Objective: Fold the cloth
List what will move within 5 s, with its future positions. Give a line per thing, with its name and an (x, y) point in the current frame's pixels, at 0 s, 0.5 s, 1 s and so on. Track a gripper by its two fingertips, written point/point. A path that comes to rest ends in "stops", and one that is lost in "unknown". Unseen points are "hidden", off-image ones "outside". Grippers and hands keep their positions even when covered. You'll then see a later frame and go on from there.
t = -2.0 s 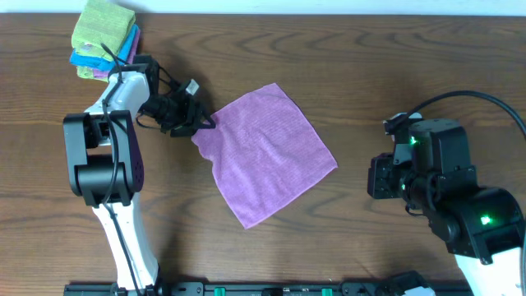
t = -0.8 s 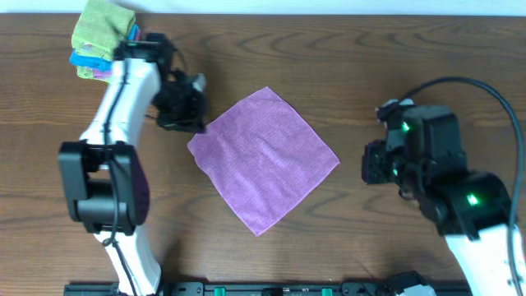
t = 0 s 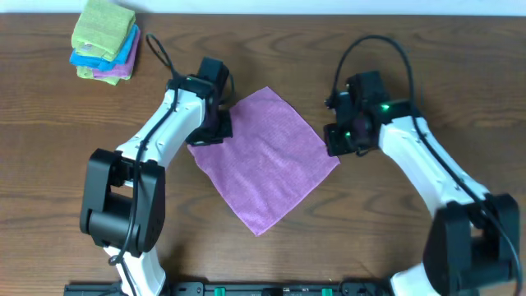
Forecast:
robot's left gripper: (215, 141)/(216, 141) (203, 147)/(204, 147) (200, 145)/(201, 145) (203, 138)/(203, 138) (212, 117)/(213, 117) (205, 110)/(206, 110) (203, 102)/(203, 102) (200, 121)/(201, 121) (210, 136)/(211, 136) (212, 141)/(213, 141) (218, 124)/(218, 124)
robot's right gripper: (329, 145)/(329, 145) (322, 162)/(322, 162) (315, 165)/(315, 165) (321, 165)/(321, 165) (308, 177)/(308, 177) (292, 205)/(292, 205) (309, 211)/(309, 211) (307, 170)/(307, 170) (303, 137)/(303, 137) (294, 127)/(294, 127) (315, 127)/(315, 127)

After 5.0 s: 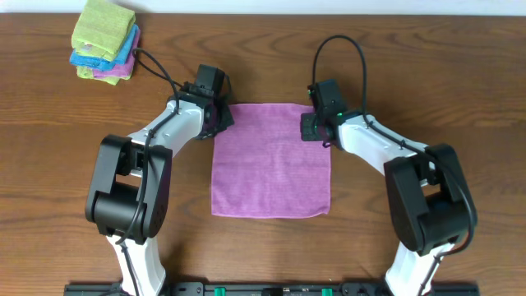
purple cloth: (271, 161) (274, 162) (274, 162) (274, 162) (274, 162) (274, 162) (274, 162) (275, 163) (275, 164) (275, 164) (275, 145)
robot's left gripper: (218, 124)/(218, 124) (220, 121)/(221, 120) (198, 135)/(199, 135) (209, 195)/(210, 195) (197, 219)/(213, 212) (205, 210)/(220, 202) (215, 208)/(227, 201) (223, 218)/(233, 212) (224, 217)/(225, 217) (226, 212)/(226, 212) (225, 150)/(226, 150)
robot's right gripper: (315, 127)/(315, 127) (321, 113)/(321, 113) (351, 148)/(351, 148) (329, 217)/(329, 217) (326, 222)/(342, 229) (323, 214)/(340, 222) (316, 205)/(330, 213) (317, 207)/(329, 213) (324, 212)/(324, 212) (318, 214)/(318, 214) (319, 168)/(319, 168)

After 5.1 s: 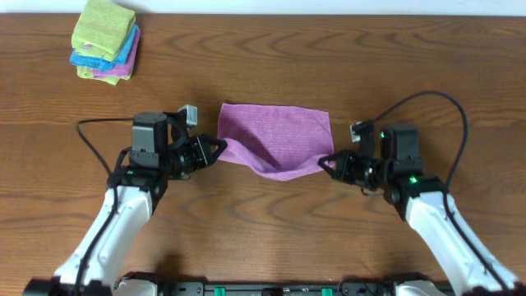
purple cloth: (275, 140) (275, 127) (276, 126) (277, 126) (277, 126) (277, 126) (277, 126) (277, 127) (276, 133) (276, 139) (276, 141)
robot's left gripper: (225, 144)/(225, 143) (230, 98)/(230, 97) (223, 120)/(223, 120) (216, 118)/(217, 118) (216, 122)/(217, 122) (217, 114)/(220, 113) (230, 103)/(231, 103) (229, 117)/(230, 117) (226, 139)/(227, 139) stops
robot's right gripper: (320, 161)/(320, 161) (319, 104)/(319, 104) (324, 121)/(324, 121) (329, 123)/(329, 123) (325, 127)/(326, 127) (326, 125)/(338, 129) (335, 114)/(335, 114) (328, 125)/(328, 125) (325, 141)/(325, 141) (325, 146)/(325, 146) (388, 113)/(409, 120)

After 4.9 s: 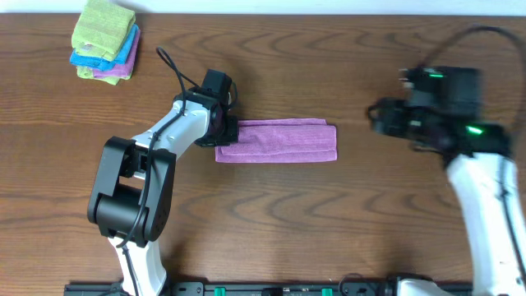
purple cloth: (276, 141) (276, 141) (276, 141) (286, 141) (310, 142) (320, 143) (308, 144) (298, 141) (293, 144) stops
robot's left gripper: (225, 141)/(226, 141) (225, 140)/(226, 140) (225, 138)/(226, 138) (225, 138)/(226, 138) (218, 129)/(218, 129) (193, 107)/(194, 107) (184, 120)/(185, 120) (184, 123)/(185, 123) (182, 121)/(187, 121) (205, 130)/(230, 128) (241, 144)/(266, 139)
robot's right gripper: (371, 111)/(392, 116) (356, 144)/(367, 154) (332, 138)/(348, 148) (307, 138)/(321, 147) (333, 143)/(333, 143) (353, 125)/(353, 125) (306, 142)/(306, 142) (274, 145)/(283, 142) (261, 145)/(278, 141) (313, 121)/(320, 121) (339, 131)/(339, 131)

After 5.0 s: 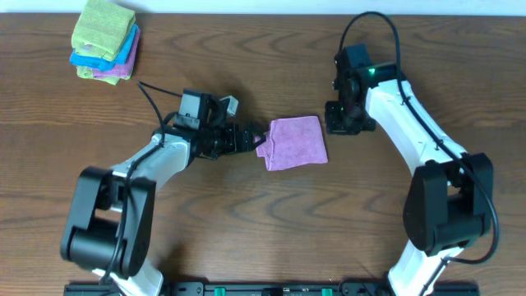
purple cloth: (293, 144) (293, 144) (295, 143) (288, 150) (254, 77) (158, 46) (94, 34) (97, 25) (100, 27) (105, 34) (106, 35)
robot's left gripper: (241, 144)/(266, 139) (254, 151)/(275, 145) (268, 155)/(285, 148) (276, 160)/(278, 159) (260, 86)/(260, 86) (116, 27)/(116, 26) (89, 27)/(89, 27) (91, 10)/(91, 9) (103, 33)/(106, 25) (86, 46)/(84, 25) (50, 54)/(43, 26)
robot's right gripper: (339, 131)/(339, 131) (330, 137)/(330, 137) (319, 142)/(319, 142) (314, 147)/(314, 147) (342, 134)/(342, 134) (348, 124)/(348, 124) (344, 135)/(344, 135) (337, 148)/(337, 148) (330, 147)/(330, 147) stops

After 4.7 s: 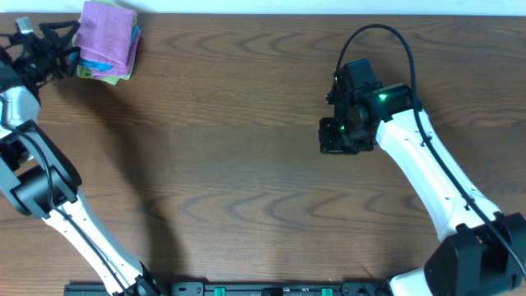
robot's left gripper: (81, 45)/(76, 22) (38, 67)/(33, 38) (47, 74)/(73, 53) (81, 88)/(132, 97) (80, 93)/(134, 103) (106, 123)/(164, 147) (146, 166)/(190, 183) (139, 183)/(178, 182) (141, 189)/(179, 185) stops
robot's right gripper: (328, 147)/(328, 147) (324, 150)/(324, 150) (344, 145)/(388, 140) (362, 151)/(412, 145) (362, 151)/(412, 145) (362, 151)/(412, 145) (362, 151)/(413, 145) (362, 151)/(413, 145) (362, 151)/(413, 145) (362, 151)/(413, 145) (369, 157)/(422, 149)

